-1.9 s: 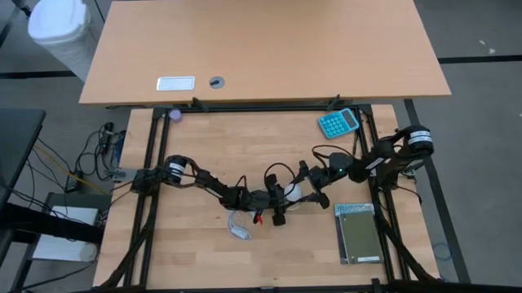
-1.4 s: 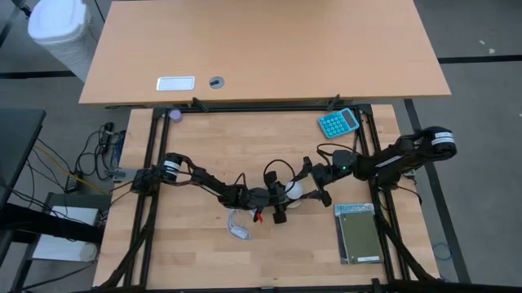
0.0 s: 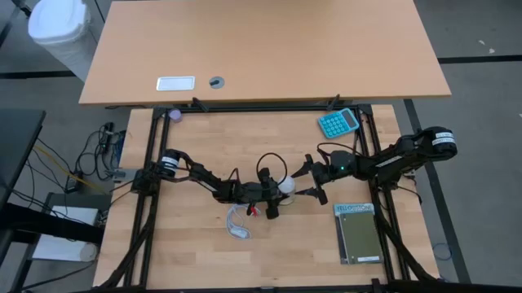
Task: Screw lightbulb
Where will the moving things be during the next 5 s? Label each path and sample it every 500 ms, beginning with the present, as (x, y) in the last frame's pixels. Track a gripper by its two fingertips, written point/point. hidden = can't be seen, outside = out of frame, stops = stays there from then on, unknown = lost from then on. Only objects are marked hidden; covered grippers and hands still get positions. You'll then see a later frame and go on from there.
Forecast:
robot's right gripper: (295, 193)/(290, 177) (294, 191)/(290, 176) (294, 194)/(290, 179) (287, 196)/(283, 181) (286, 197)/(281, 182) (285, 196)/(280, 181) (284, 195)/(280, 182) (283, 192)/(281, 184) (281, 190)/(280, 181) (279, 188)/(281, 179) (280, 183)/(284, 176)

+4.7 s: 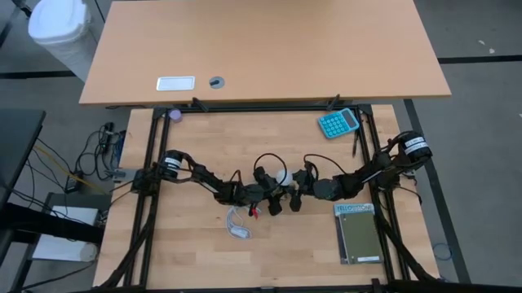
robot's right gripper: (278, 186)/(281, 178) (279, 183)/(283, 176) (279, 184)/(284, 176) (277, 194)/(281, 176) (281, 194)/(283, 176) (290, 189)/(290, 172) (290, 190)/(284, 173) (288, 189)/(283, 175) (281, 189)/(277, 176) (280, 186)/(277, 176) (277, 182)/(277, 172)

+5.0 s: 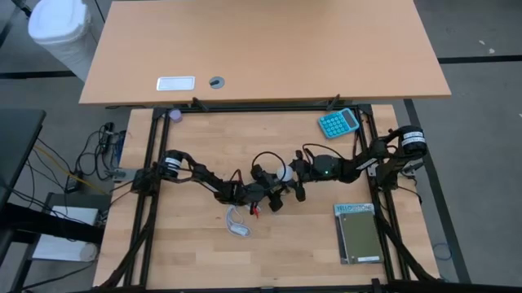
white lightbulb: (285, 175) (284, 174) (283, 174) (283, 174) (286, 177) (287, 183) stops
round lamp base with white cord: (282, 186) (282, 184) (281, 184) (282, 185) (283, 187) (285, 193) stops
robot's left gripper: (280, 175)/(287, 185) (279, 174)/(287, 185) (279, 174)/(286, 184) (279, 174)/(286, 184) (283, 180)/(288, 192) (285, 182)/(289, 197) (281, 180)/(285, 200) (266, 178)/(270, 198) (260, 189)/(261, 210) (245, 183)/(246, 205) (230, 180)/(233, 201)
robot's right gripper: (277, 182)/(277, 172) (275, 180)/(278, 171) (275, 177)/(279, 169) (273, 187)/(276, 172) (285, 191)/(286, 172) (292, 193)/(294, 174) (297, 192)/(299, 175) (309, 190)/(309, 172) (331, 189)/(325, 169) (337, 190)/(332, 169) (333, 194)/(328, 174)

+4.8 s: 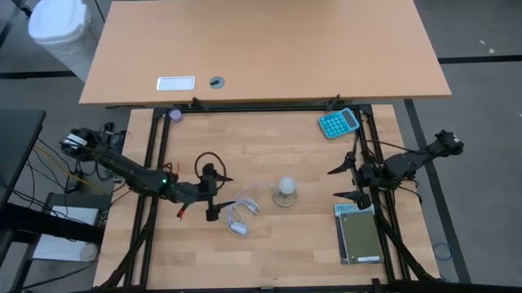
white lightbulb: (286, 186) (286, 186) (286, 186) (286, 186) (287, 185) (287, 183) (287, 181) (286, 178) (285, 176) stops
round lamp base with white cord: (285, 196) (285, 196) (285, 196) (285, 196) (285, 195) (285, 193) (285, 190) (284, 188) stops
robot's left gripper: (234, 181)/(236, 202) (234, 178)/(237, 198) (252, 168)/(258, 189) (255, 170)/(261, 189) (266, 178)/(272, 197) (280, 181)/(286, 197) (282, 177)/(287, 192) stops
robot's right gripper: (333, 194)/(328, 173) (335, 190)/(330, 169) (321, 184)/(319, 163) (317, 191)/(313, 170) (306, 184)/(306, 164) (303, 184)/(305, 168) (298, 187)/(300, 172) (294, 192)/(295, 177) (289, 189)/(293, 175) (282, 185)/(289, 172) (282, 186)/(289, 173)

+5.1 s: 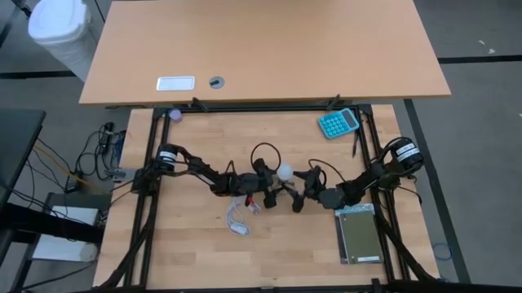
robot's left gripper: (282, 173)/(286, 187) (285, 171)/(287, 184) (285, 173)/(287, 182) (285, 173)/(287, 182) (285, 173)/(287, 182) (284, 173)/(287, 182) (284, 173)/(286, 182) (286, 180)/(286, 190) (287, 186)/(286, 195) (287, 185)/(287, 194) (287, 180)/(288, 190)
robot's right gripper: (282, 185)/(290, 172) (284, 184)/(292, 171) (281, 184)/(290, 172) (280, 178)/(290, 166) (276, 180)/(287, 169) (278, 175)/(288, 167) (278, 174)/(285, 169) (280, 183)/(284, 176) (283, 192)/(283, 184) (284, 191)/(284, 181) (286, 188)/(287, 173)

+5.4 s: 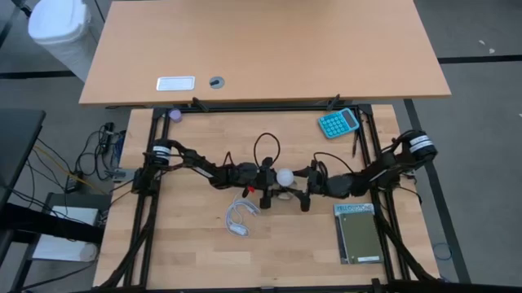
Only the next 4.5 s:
robot's left gripper: (288, 181)/(288, 191) (288, 180)/(288, 190) (288, 182)/(288, 191) (288, 185)/(287, 195) (288, 187)/(287, 197) (289, 185)/(288, 195) (288, 182)/(288, 192) (287, 176)/(287, 185) (284, 170)/(287, 179) (284, 169)/(286, 178)
robot's right gripper: (285, 187)/(288, 172) (275, 184)/(281, 173) (277, 185)/(282, 176) (280, 192)/(281, 182) (279, 197)/(277, 187) (280, 195)/(277, 184) (281, 190)/(281, 174) (279, 183)/(286, 168) (274, 176)/(285, 166) (274, 175)/(286, 166)

